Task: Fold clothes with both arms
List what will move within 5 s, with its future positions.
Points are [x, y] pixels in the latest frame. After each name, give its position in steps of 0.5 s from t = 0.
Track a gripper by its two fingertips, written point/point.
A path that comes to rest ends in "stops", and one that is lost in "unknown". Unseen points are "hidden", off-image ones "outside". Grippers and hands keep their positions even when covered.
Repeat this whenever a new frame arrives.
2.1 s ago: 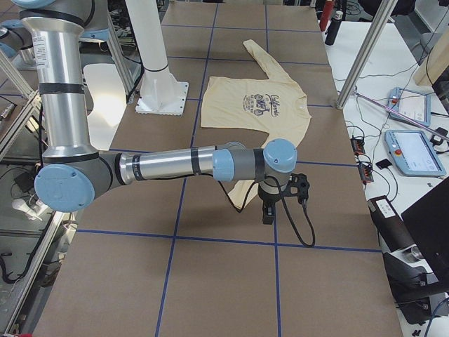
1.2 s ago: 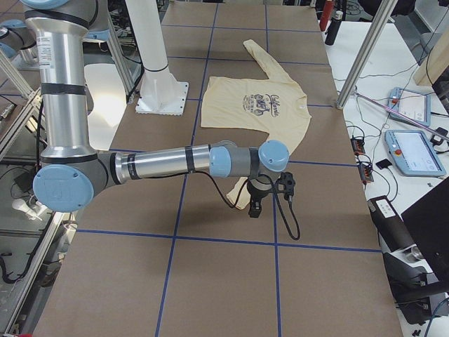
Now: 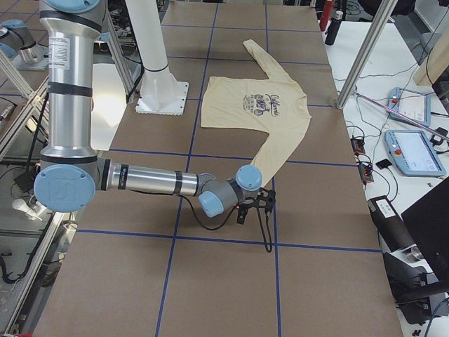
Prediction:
cream long-sleeved printed shirt: [261, 114] [261, 114] [261, 114] [261, 114] [261, 114] [261, 112] [261, 110] [260, 107] [259, 104] [259, 101] [258, 100]
robot's right gripper: [246, 199]/[241, 219] [242, 200]/[236, 218] [242, 200]/[237, 216] [240, 206]/[238, 212] [240, 202]/[240, 202] [250, 174]/[250, 174] [267, 126]/[267, 126] [275, 89]/[275, 89] [282, 70]/[282, 70] [284, 62]/[284, 62] [281, 63]/[281, 63]

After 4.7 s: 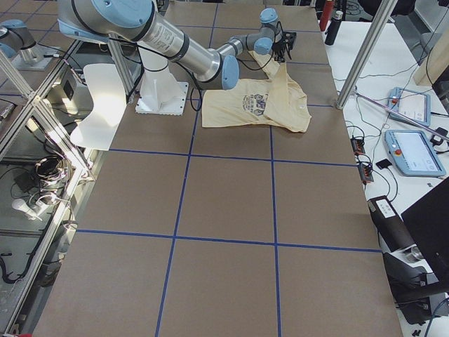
robot's left gripper: outside outside outside [255, 10]/[253, 14] [255, 31]/[253, 34] [253, 38]/[251, 40] [252, 39]/[251, 41] [251, 40]/[251, 41] [253, 39]/[253, 39] [266, 43]/[266, 43] [284, 58]/[284, 58]
robot's right gripper: [284, 62]/[283, 62] [281, 61]/[280, 64] [284, 47]/[279, 58] [282, 58]/[275, 70] [279, 77]/[272, 90] [277, 81]/[270, 95] [277, 81]/[270, 95] [277, 81]/[270, 95] [277, 84]/[269, 98] [278, 104]/[271, 120] [274, 134]/[268, 150]

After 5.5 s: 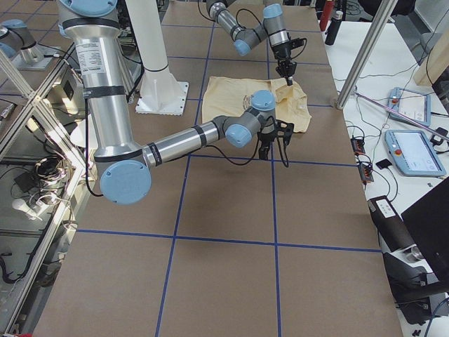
robot's left gripper: [291, 86]/[291, 86] [297, 95]/[297, 95] [291, 90]/[301, 87] [276, 73]/[284, 70] [273, 57]/[278, 56] [274, 55]/[278, 54] [273, 55]/[277, 55] [274, 55]/[277, 55] [273, 56]/[277, 55] [256, 55]/[260, 55] [227, 66]/[232, 69]
robot's right gripper: [271, 142]/[266, 159] [269, 145]/[264, 162] [265, 144]/[259, 161] [249, 124]/[238, 138] [221, 113]/[209, 123] [211, 116]/[199, 124] [210, 121]/[198, 129] [208, 124]/[200, 129] [202, 125]/[202, 125] [197, 126]/[197, 126] [197, 126]/[196, 126]

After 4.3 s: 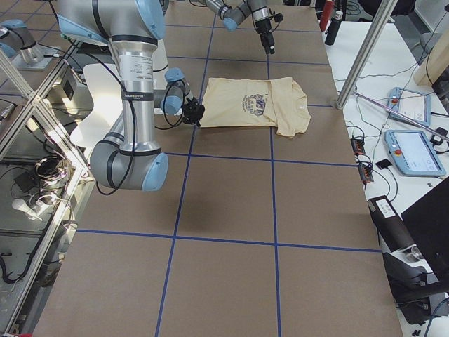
robot's left gripper: [267, 54]/[272, 55] [238, 60]/[242, 62] [216, 73]/[220, 77] [211, 77]/[214, 81] [211, 78]/[213, 81] [211, 78]/[213, 81] [210, 78]/[212, 81] [209, 79]/[211, 81] [209, 79]/[210, 79] [206, 72]/[206, 72] [208, 63]/[208, 63]
robot's right gripper: [199, 126]/[199, 126] [197, 126]/[197, 126] [196, 125]/[196, 125] [196, 125]/[196, 125] [196, 125]/[196, 125] [196, 124]/[196, 125] [196, 124]/[196, 124] [196, 125]/[196, 125] [196, 124]/[196, 124] [195, 121]/[195, 121] [199, 114]/[199, 114]

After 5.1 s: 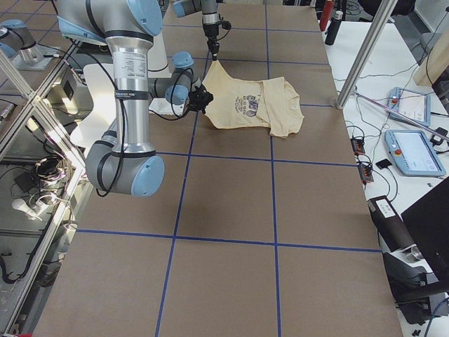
cream long-sleeved printed shirt: [253, 103] [259, 104] [266, 105] [273, 106] stops
robot's left gripper: [215, 61]/[215, 61] [253, 62]/[253, 62] [273, 65]/[273, 65] [280, 71]/[281, 71] [285, 74]/[285, 74] [285, 75]/[285, 75] [285, 75]/[286, 76] [287, 72]/[291, 72] [289, 66]/[293, 66] stops
robot's right gripper: [204, 113]/[204, 113] [240, 109]/[240, 109] [273, 118]/[273, 118] [291, 126]/[291, 126] [296, 128]/[296, 128] [297, 129]/[297, 129] [298, 127]/[297, 128] [300, 121]/[294, 127] [278, 119]/[269, 126] [261, 119]/[249, 126] [255, 122]/[243, 128]

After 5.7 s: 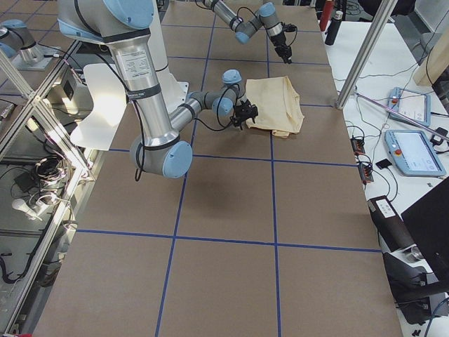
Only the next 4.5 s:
cream long-sleeved printed shirt: [274, 106] [274, 106] [272, 107] [268, 109] [258, 112] [244, 115] [230, 118] stops
robot's left gripper: [287, 63]/[290, 64] [286, 62]/[290, 63] [286, 62]/[289, 62] [285, 61]/[289, 62] [285, 60]/[288, 61] [283, 61]/[286, 61] [269, 65]/[272, 65] [242, 80]/[246, 81] [231, 85]/[235, 88] [228, 84]/[232, 86]
robot's right gripper: [253, 123]/[242, 129] [253, 124]/[243, 129] [249, 126]/[249, 126] [244, 120]/[244, 120] [214, 120]/[214, 120] [184, 120]/[183, 121] [197, 108]/[186, 113] [237, 100]/[222, 110] [252, 103]/[238, 113] [253, 104]/[239, 115]

